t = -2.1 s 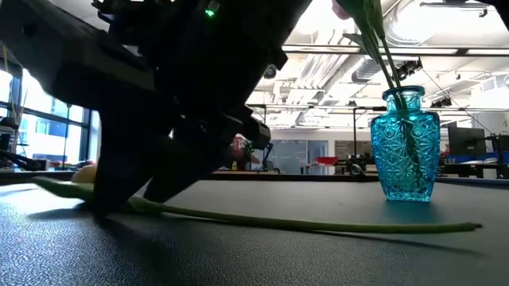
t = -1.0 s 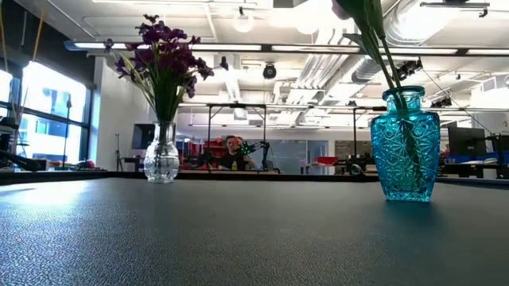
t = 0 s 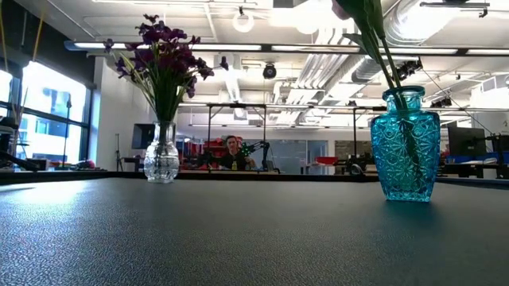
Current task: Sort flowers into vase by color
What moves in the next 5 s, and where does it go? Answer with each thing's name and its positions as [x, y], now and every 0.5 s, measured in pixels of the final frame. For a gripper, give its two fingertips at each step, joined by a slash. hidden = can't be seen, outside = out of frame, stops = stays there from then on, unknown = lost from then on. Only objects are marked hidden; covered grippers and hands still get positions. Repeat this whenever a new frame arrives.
orange-pink tulip: hidden hidden hidden hidden hidden [277, 24] [262, 25] hidden [460, 44] [441, 46] [422, 47]

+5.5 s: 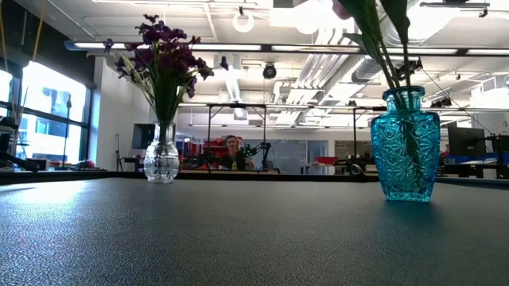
blue glass vase: [406, 145] [406, 145] [406, 145] [406, 145] [406, 145] [406, 145] [406, 145] [406, 145] [406, 144] [366, 157] [325, 169]
orange-pink tulip: [402, 49] [402, 49] [402, 49] [402, 49] [402, 49] [402, 49] [402, 49] [402, 49] [371, 52] [297, 111] [223, 171]
white and blue tulip: [383, 48] [383, 48] [383, 48] [383, 48] [383, 48] [383, 48] [383, 48] [383, 48] [366, 48] [286, 112] [207, 176]
pink tulip: [374, 57] [374, 57] [374, 57] [374, 57] [374, 57] [374, 57] [374, 57] [374, 57] [360, 56] [291, 115] [223, 175]
pale white tulip: [379, 64] [379, 64] [379, 64] [379, 64] [379, 64] [379, 64] [379, 64] [379, 64] [363, 62] [295, 119] [227, 176]
right gripper: outside outside outside [462, 133]/[457, 127] [450, 102]/[448, 88] [429, 93]/[431, 80] [408, 97]/[421, 100] [401, 106]/[414, 106] [395, 106]/[402, 103] [390, 93]/[393, 88] [385, 80]/[384, 73]

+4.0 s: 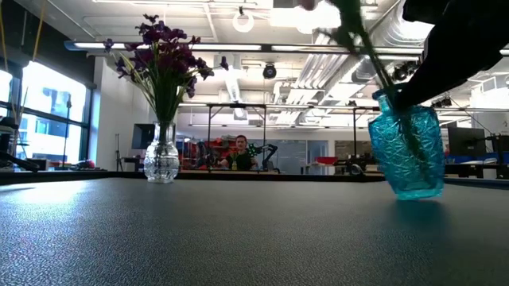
blue glass vase: [406, 144] [366, 157] [325, 169] [324, 169] [323, 169] [322, 168] [333, 168] [343, 168] stops
orange-pink tulip: [371, 52] [297, 111] [223, 171] [222, 171] [221, 171] [220, 171] [222, 170] [224, 170] [223, 170] stops
white and blue tulip: [366, 48] [286, 112] [207, 176] [206, 177] [205, 177] [204, 177] [203, 177] [203, 177] [202, 177] [201, 177] [195, 178]
pink tulip: [360, 56] [291, 115] [223, 175] [222, 175] [221, 175] [220, 175] [221, 175] [222, 176] [222, 176] [221, 176] [218, 176]
pale white tulip: [363, 62] [295, 119] [227, 176] stops
left gripper: outside outside outside outside outside [129, 176]/[134, 171] [153, 173]/[161, 167] [178, 171]/[188, 164] [178, 170]/[189, 163] [172, 171]/[183, 164] [152, 156]/[161, 151]
right gripper: [395, 106]/[402, 103] [390, 93]/[393, 88] [385, 80]/[384, 73] [352, 111]/[350, 105] [319, 143]/[317, 137] [285, 174]/[283, 168] [297, 174]/[294, 168] [309, 173]/[304, 168] stops

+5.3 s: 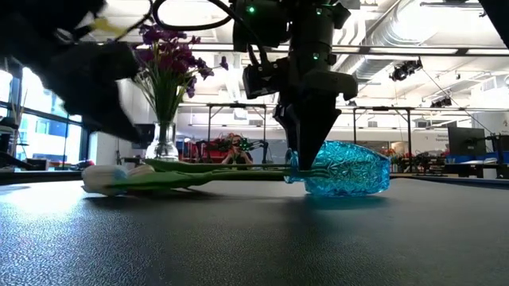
blue glass vase: [339, 168] [340, 168] [342, 168] [350, 167] [360, 165] [359, 166] [357, 168] [366, 167] [391, 163] [412, 155] [408, 124]
orange-pink tulip: [218, 170] [219, 171] [222, 172] [224, 171] [227, 170] [228, 170] [229, 171] [237, 160] [257, 135] [288, 110] [335, 71]
white and blue tulip: [189, 178] [201, 166] [213, 159] [207, 177] [210, 176] [212, 176] [215, 176] [223, 165] [241, 138] [273, 112] [326, 71]
pink tulip: [215, 176] [214, 177] [216, 177] [221, 176] [224, 175] [225, 175] [226, 175] [234, 167] [252, 146] [282, 123] [328, 78]
pale white tulip: [223, 176] [224, 176] [225, 176] [228, 176] [231, 176] [232, 176] [233, 176] [239, 174] [251, 168] [274, 152] [313, 93]
left gripper: [134, 142]/[141, 138] [105, 176]/[110, 172] [125, 184]/[130, 179] [84, 166]/[89, 162] [85, 154]/[91, 151] [94, 168]/[100, 165] [103, 182]/[108, 178] [132, 169]/[138, 166] [193, 115]/[200, 113] [229, 83]/[237, 82] outside
right gripper: [305, 172]/[301, 168] [305, 172]/[301, 168] [307, 172]/[303, 168] [313, 169]/[309, 165] [322, 167]/[318, 163] [321, 173]/[317, 168] [321, 179]/[316, 173] [328, 177]/[323, 170] [346, 162]/[342, 154] [364, 141]/[363, 132] [372, 95]/[375, 87]

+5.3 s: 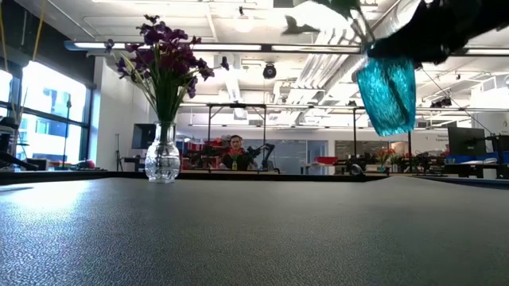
blue glass vase: [387, 87] [380, 79] [361, 109] [362, 133] [373, 150] [381, 157] [392, 158] [389, 158] [385, 159] [382, 159] [381, 158]
orange-pink tulip: [362, 32] [391, 28] [386, 38] [381, 52] [378, 81] [381, 93] [406, 97] [396, 97] [385, 97] [373, 98] [364, 99]
white and blue tulip: [358, 30] [376, 25] [372, 34] [367, 49] [364, 75] [364, 90] [386, 93] [378, 95] [372, 95] [363, 96] [355, 97]
pink tulip: [355, 33] [372, 28] [363, 40] [353, 54] [357, 79] [357, 93] [376, 94] [374, 96] [367, 97] [359, 98] [354, 100]
pale white tulip: [334, 33] [346, 16] [336, 46] [337, 83] [352, 109] [359, 118] [377, 119] [377, 119] [375, 119] [372, 119] [370, 119]
left gripper: outside [150, 79]/[154, 75] [154, 88]/[158, 83] stops
right gripper: [367, 53]/[372, 46] [371, 39]/[376, 35] [351, 79]/[356, 75] [348, 108]/[355, 104] [358, 127]/[369, 123] [366, 135]/[379, 131] [379, 135]/[393, 132] [377, 137]/[393, 135] [373, 139]/[390, 136] [370, 137]/[387, 135] [369, 137]/[386, 133]

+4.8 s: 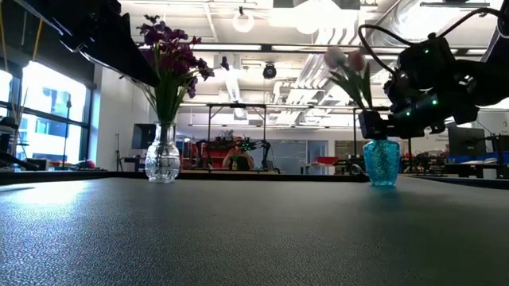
orange-pink tulip: [366, 98] [362, 100] [358, 102] [354, 103] [359, 102] [365, 101] [370, 100] [377, 99] stops
white and blue tulip: [356, 97] [354, 98] [351, 99] [348, 100] [352, 99] [356, 98] [361, 97] [368, 96] stops
pink tulip: [355, 99] [353, 100] [350, 101] [348, 102] [351, 102] [353, 101] [357, 100] [364, 99] stops
right gripper: [369, 136]/[387, 133] [369, 138]/[386, 133] [368, 141]/[385, 134] [368, 143]/[385, 135] [370, 142]/[391, 137] [373, 141]/[397, 138] [375, 140]/[402, 139] [379, 139]/[403, 135] [382, 139]/[406, 135] [387, 139]/[409, 138] [392, 139]/[409, 147]

